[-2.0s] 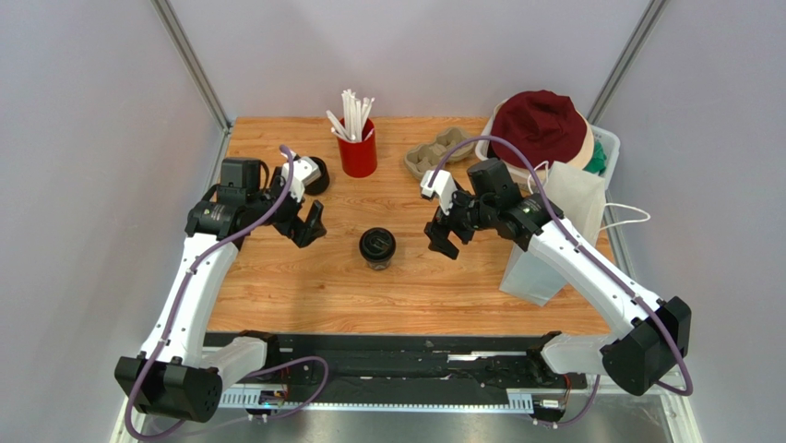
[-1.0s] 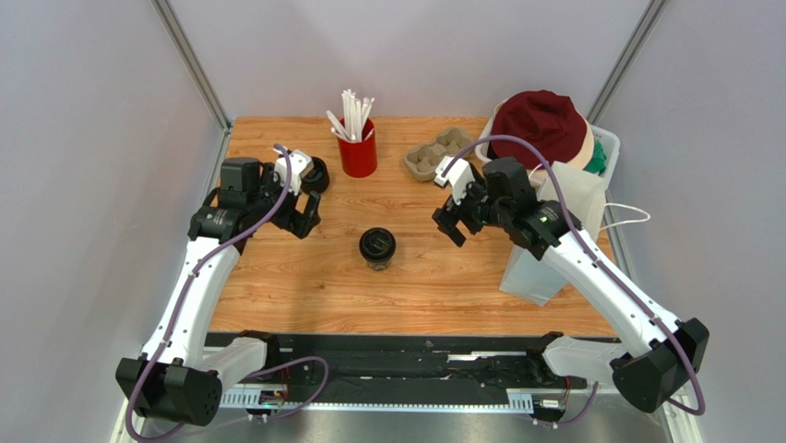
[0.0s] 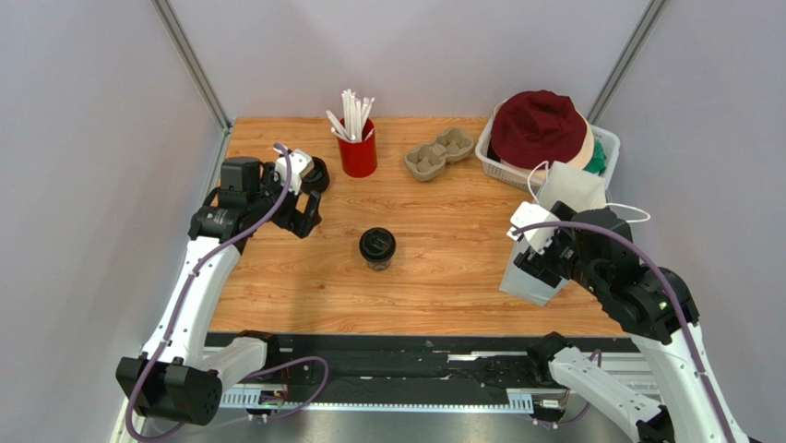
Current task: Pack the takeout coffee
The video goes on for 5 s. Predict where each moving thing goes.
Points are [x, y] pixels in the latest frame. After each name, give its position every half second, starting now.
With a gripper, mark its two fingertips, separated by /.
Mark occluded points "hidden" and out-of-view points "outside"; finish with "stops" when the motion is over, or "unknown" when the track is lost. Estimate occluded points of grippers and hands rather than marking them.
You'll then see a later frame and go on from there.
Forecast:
white paper bag: [555, 233] [556, 232] [556, 231] [516, 211] [474, 191] [438, 186] stops
robot's right gripper: [538, 256]/[561, 224] [533, 258]/[547, 238] [522, 247]/[522, 247] [486, 216]/[486, 216] [432, 187]/[432, 187] [400, 201]/[402, 196] [394, 208]/[405, 181] [414, 276]/[409, 253] [397, 271]/[388, 255] [388, 254]/[380, 238] [392, 257]/[384, 243]

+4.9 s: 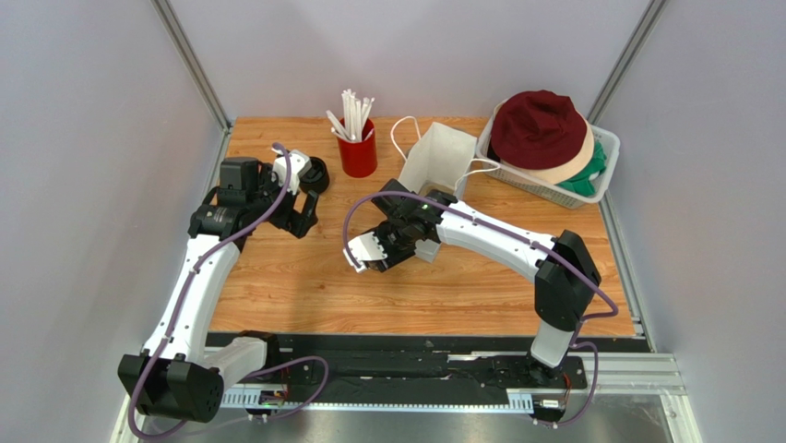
coffee cup with black lid: [377, 248] [377, 248] [380, 243] [379, 228] [400, 171] [453, 122] [449, 147] [444, 155] stops
robot's left gripper: [288, 201]/[316, 220] [288, 201]/[316, 220] [288, 201]/[316, 220] [286, 201]/[314, 219] [282, 200]/[311, 218] [282, 200]/[311, 218] [286, 154]/[314, 179] [345, 123]/[369, 143] [375, 116]/[395, 129] [389, 108]/[405, 121] [408, 129]/[415, 134]
robot's right gripper: [391, 257]/[383, 243] [393, 255]/[387, 245] [390, 252]/[390, 251] [376, 249]/[375, 248] [389, 199]/[389, 199] [454, 151]/[454, 150] [444, 147]/[444, 147] [440, 164]/[440, 163] stops

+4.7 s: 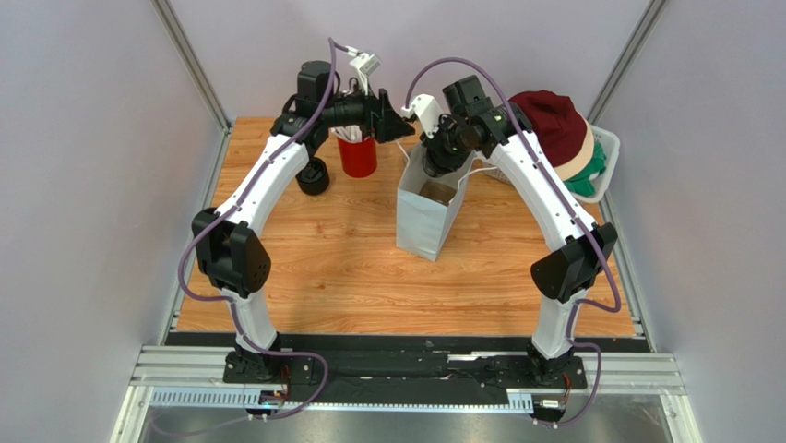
coffee cup with black lid: [443, 157] [445, 165] [446, 173] [447, 181] [447, 185] [446, 187] [446, 187] [446, 187] hidden hidden hidden
robot's left gripper: [400, 119]/[415, 130] [410, 129]/[410, 129] [403, 127]/[403, 127] [400, 125]/[400, 125] [400, 129]/[400, 129] [400, 130]/[400, 130] [395, 130]/[395, 130] [391, 133]/[391, 133] [376, 131]/[376, 131] [393, 129]/[393, 129] [399, 130]/[399, 130]
robot's right gripper: [441, 163]/[442, 162] [442, 169]/[443, 169] [444, 181]/[444, 180] [450, 186]/[450, 185] [451, 188]/[451, 188] [451, 188]/[451, 188] [448, 189]/[448, 189] [447, 190]/[448, 190] [460, 189]/[460, 189] [460, 197]/[460, 197] [459, 206]/[459, 206]

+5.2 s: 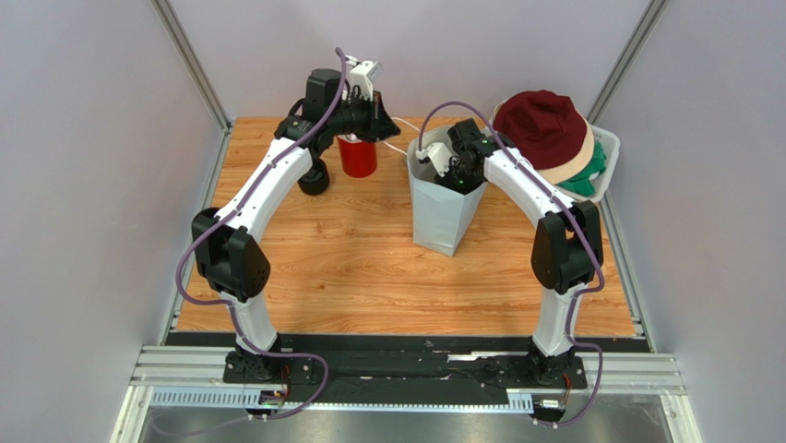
white paper bag: [446, 190] [444, 192] [443, 192] [441, 190] [439, 188] [438, 188] [436, 194] [427, 202] [408, 211] [400, 221] [410, 228]
coffee cup with black lid: hidden hidden [452, 194] [450, 195] [447, 195] [447, 195] [441, 202] [437, 206] hidden hidden [411, 234]
robot's left gripper: [399, 130]/[399, 130] [399, 130]/[399, 130] [400, 129]/[400, 129] [391, 121]/[408, 129] [365, 112]/[388, 132] [291, 166]/[317, 182] [289, 175]/[315, 191] stops
robot's right gripper: [459, 206]/[460, 205] [456, 207]/[470, 189] [449, 184]/[471, 156] [461, 167]/[485, 129] [485, 207]/[502, 167] [491, 183]/[502, 154] [487, 178]/[487, 178] [450, 198]/[450, 198] [423, 189]/[423, 189] [400, 206]/[400, 206] [406, 223]/[417, 192]

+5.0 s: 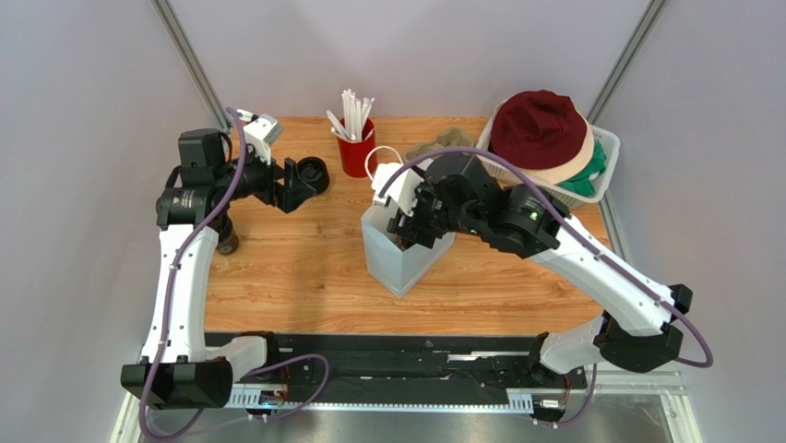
white paper bag: [410, 228] [413, 227] [413, 227] [420, 222] [426, 218] [432, 216] [438, 216] [445, 216] stops
coffee cup with black lid: [411, 234] [411, 234] [412, 234] [419, 229] [427, 223] [433, 221] [439, 221] [445, 221] stops
robot's left gripper: [288, 174]/[314, 190] [291, 176]/[317, 193] [291, 177]/[316, 194] [291, 177]/[316, 194] [292, 177]/[317, 194] [293, 146]/[318, 162] [321, 122]/[345, 137] [348, 131]/[369, 147] [348, 129]/[367, 143] [354, 136]/[362, 142] [357, 139]/[357, 139]
robot's right gripper: [405, 225]/[415, 195] [434, 156]/[454, 130] [437, 172]/[446, 160] [445, 169]/[446, 168] [464, 169]/[464, 169] [486, 178]/[486, 178] [489, 188]/[507, 177] [496, 185]/[521, 169] [501, 191]/[526, 174] stops

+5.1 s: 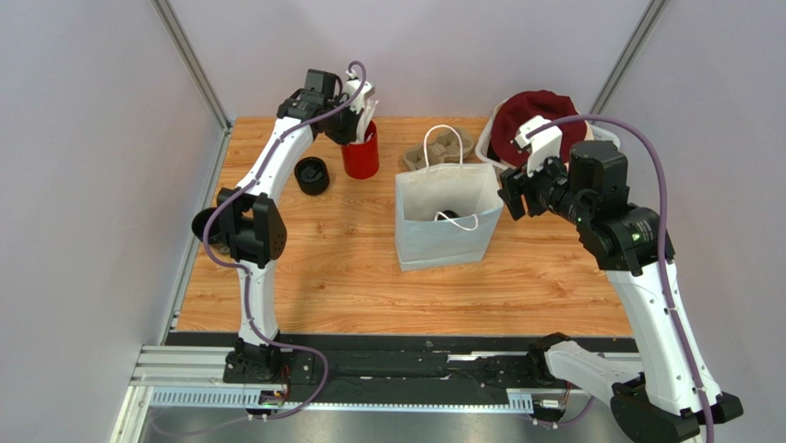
white wrapped straw: [356, 128] [354, 125] [351, 100] [378, 144] [406, 189] [420, 190] [435, 202] [451, 205] stops
robot's left gripper: [356, 139]/[356, 139] [353, 123]/[353, 123] [335, 97]/[335, 97] [341, 136]/[341, 136] [376, 176]/[376, 176] [403, 169]/[403, 169] [408, 179]/[410, 185] [400, 163]/[411, 193] [279, 151]/[313, 178] [222, 183]/[268, 195] [225, 190]/[269, 200]
robot's right gripper: [501, 191]/[526, 174] [501, 191]/[527, 174] [503, 193]/[530, 175] [503, 200]/[536, 178] [519, 194]/[561, 175] [518, 195]/[560, 178] [516, 198]/[557, 181] [515, 200]/[556, 183] [516, 198]/[558, 182] [527, 190]/[573, 181] [544, 182]/[594, 180]

